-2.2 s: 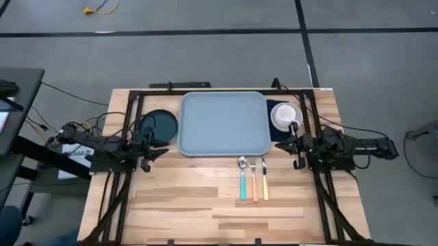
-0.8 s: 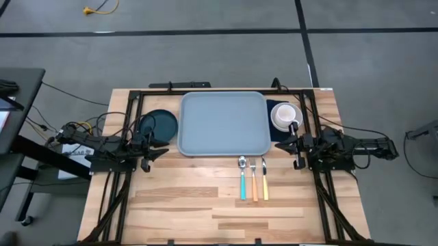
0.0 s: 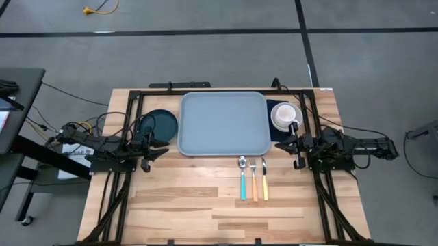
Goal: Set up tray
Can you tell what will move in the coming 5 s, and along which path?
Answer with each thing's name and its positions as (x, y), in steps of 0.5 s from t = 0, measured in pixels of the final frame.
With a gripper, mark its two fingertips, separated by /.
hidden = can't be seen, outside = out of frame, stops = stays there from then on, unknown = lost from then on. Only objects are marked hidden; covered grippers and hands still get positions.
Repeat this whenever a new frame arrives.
robot's left gripper: (170, 145)/(170, 150) (170, 145)/(170, 150) (169, 144)/(169, 149) (166, 143)/(166, 149) (167, 139)/(167, 144) (172, 127)/(174, 133) (177, 140)/(176, 146) stops
robot's right gripper: (275, 145)/(275, 145) (275, 145)/(275, 145) (275, 145)/(275, 145) (286, 139)/(286, 139) (300, 116)/(300, 116) (284, 94)/(284, 94) (285, 112)/(285, 112) (285, 114)/(286, 112) (280, 120)/(281, 116) stops

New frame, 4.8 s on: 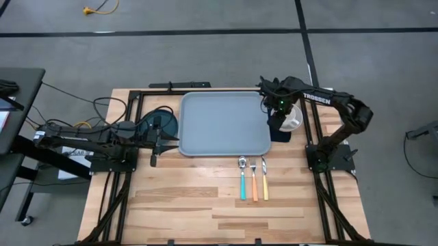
white mug: (286, 115) (286, 115) (286, 115) (287, 114) (289, 112) (275, 107) (238, 107) (213, 100) (202, 106) (205, 109) (211, 122)
robot's left gripper: (179, 140)/(179, 146) (179, 140)/(179, 146) (179, 140)/(179, 146) (179, 140)/(179, 146) (179, 138)/(179, 143) (179, 127)/(180, 133) (179, 116)/(181, 121) (168, 109)/(171, 114) (169, 111)/(171, 115) (175, 115)/(177, 120) (183, 117)/(185, 122)
robot's right gripper: (280, 119)/(282, 115) (278, 119)/(280, 115) (279, 118)/(281, 114) (281, 116)/(281, 116) (284, 116)/(284, 116) (268, 106)/(268, 106) (240, 110)/(240, 110) (211, 103)/(211, 103) (206, 111)/(206, 111) (211, 117)/(211, 117) (223, 134)/(223, 134)

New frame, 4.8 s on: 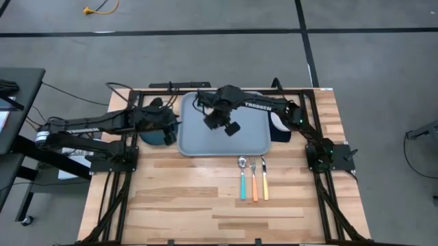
white mug: (209, 115) (215, 134) (223, 158) (233, 186) (232, 190) (231, 189) (229, 187) (229, 185) (229, 183) (228, 181) (226, 178)
robot's left gripper: (180, 117)/(181, 122) (194, 130)/(194, 136) (199, 136)/(197, 142) (208, 148)/(204, 153) (215, 155)/(210, 159) (218, 161)/(212, 164) (221, 164)/(216, 168) (219, 168)/(213, 172) (221, 169)/(216, 173) (220, 167)/(219, 169) (220, 165)/(218, 167)
robot's right gripper: (219, 124)/(219, 124) (225, 142)/(225, 142) (234, 158)/(234, 158) (248, 184)/(248, 184) (247, 185)/(247, 185) (246, 184)/(246, 184) (243, 181)/(243, 181) (243, 180)/(243, 180) (242, 178)/(242, 178) (241, 178)/(241, 178) (239, 178)/(236, 178)

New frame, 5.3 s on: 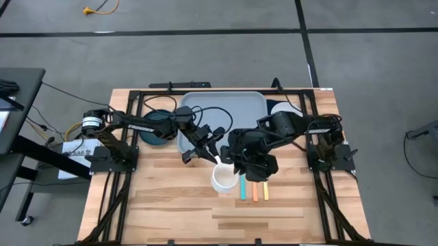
white mug: (224, 177) (215, 168) (217, 136) (209, 106) (200, 93) (199, 94) (201, 96) (201, 94) (202, 95) (201, 94) (207, 96)
robot's left gripper: (220, 162)/(218, 163) (221, 152)/(220, 153) (221, 122)/(220, 123) (207, 93)/(207, 95) (192, 83)/(193, 84) (189, 83)/(190, 84) (190, 83)/(190, 84) (197, 83)/(197, 84) (197, 84)/(198, 85) (199, 83)/(200, 86) (203, 85)/(204, 87)
robot's right gripper: (240, 173)/(235, 173) (241, 153)/(237, 151) (238, 132)/(235, 129) (242, 112)/(240, 108) (252, 107)/(252, 104) (248, 106)/(248, 103) (236, 111)/(236, 108) (232, 118)/(232, 114) stops

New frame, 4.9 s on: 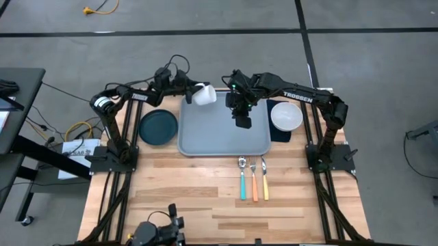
white mug: (205, 95) (214, 103) (221, 115) (221, 115) (221, 115) (221, 115) (221, 115) (221, 115) (220, 114) (221, 110) (228, 108)
robot's left gripper: (203, 84)/(204, 86) (204, 91)/(204, 92) (208, 97)/(208, 99) (204, 97)/(203, 99) stops

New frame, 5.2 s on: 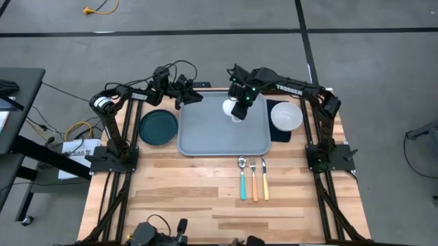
white mug: (233, 108) (235, 111) (233, 113) (237, 118) (240, 120) (242, 123) (239, 123) stops
robot's left gripper: (203, 98)/(202, 100) (205, 100)/(204, 102) (206, 99)/(205, 102) (207, 100)/(205, 102) (208, 101)/(206, 104) (208, 102)/(207, 104) (208, 102)/(207, 104) (208, 102)/(207, 104) (208, 102)/(207, 104) (214, 109)/(212, 112) (222, 109)/(220, 112)
robot's right gripper: (237, 112)/(237, 112) (239, 117)/(240, 117) (239, 118)/(239, 118) (247, 121)/(247, 121) (245, 126)/(245, 126) (246, 129)/(246, 129) (240, 126)/(240, 124) (236, 128)/(236, 120) (243, 114)/(245, 104) (248, 98)/(254, 91) (253, 112)/(259, 106)

